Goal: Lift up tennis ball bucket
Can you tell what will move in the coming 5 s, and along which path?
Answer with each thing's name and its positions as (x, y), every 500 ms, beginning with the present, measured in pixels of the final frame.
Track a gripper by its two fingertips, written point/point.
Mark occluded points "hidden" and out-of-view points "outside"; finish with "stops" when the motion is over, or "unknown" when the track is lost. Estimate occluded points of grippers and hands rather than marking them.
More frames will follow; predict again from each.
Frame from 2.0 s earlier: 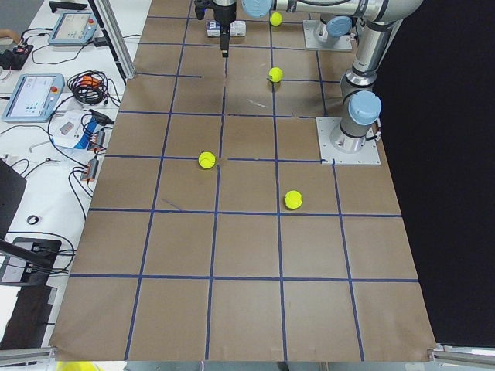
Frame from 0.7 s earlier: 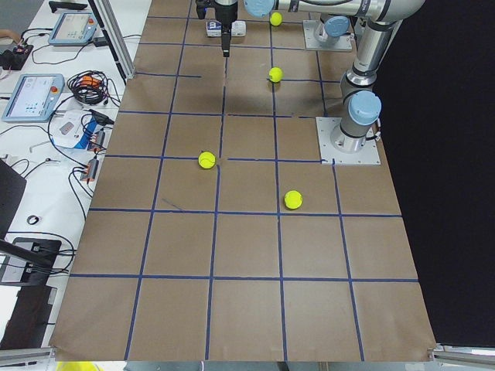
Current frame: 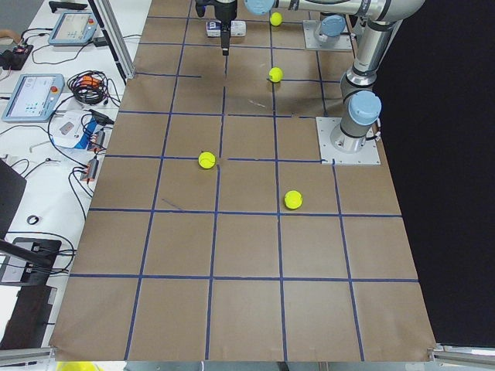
tennis ball can: (226, 29) (225, 28) (224, 27) (219, 31) (206, 41) (193, 51) (193, 59) (197, 66) (199, 71) stops
robot's right gripper: (224, 27)/(223, 17) (226, 34)/(223, 25) (225, 35)/(223, 28) (219, 31)/(216, 24) (207, 35)/(199, 28) (201, 55)/(189, 49) (200, 67)/(187, 64) (203, 71)/(190, 69) (209, 71)/(193, 69) (205, 60)/(187, 56) (204, 31)/(191, 22)

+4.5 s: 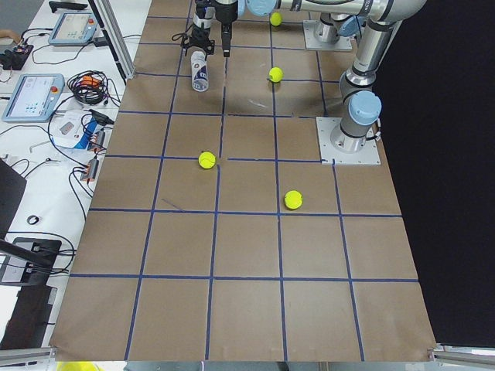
tennis ball can: (199, 71) (199, 71) (199, 71) (199, 71) (199, 71) (199, 71) (199, 71) (199, 71) (197, 64) (193, 48) (191, 55)
robot's left gripper: (227, 57)/(227, 42) (227, 57)/(227, 42) (232, 55)/(233, 40) (210, 66)/(211, 50) (196, 86)/(197, 70) (202, 84)/(200, 67) (202, 85)/(200, 68) (201, 78)/(199, 67) (197, 60)/(197, 58) (193, 42)/(193, 41) (188, 37)/(188, 35)
robot's right gripper: (205, 60)/(187, 55) (204, 30)/(192, 21) (219, 4)/outside outside outside stops

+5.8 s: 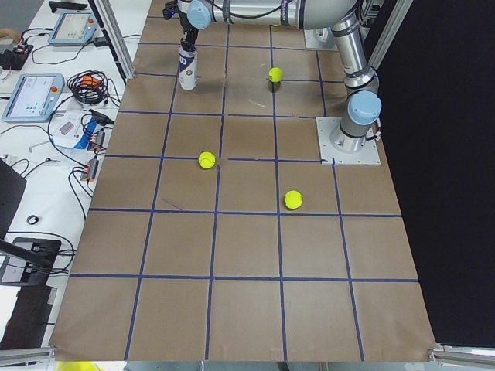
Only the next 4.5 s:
robot's left gripper: (191, 54)/(192, 53) (195, 59)/(197, 56) (194, 52)/(201, 42) (211, 33)/(217, 19) (226, 51)/(228, 35) stops

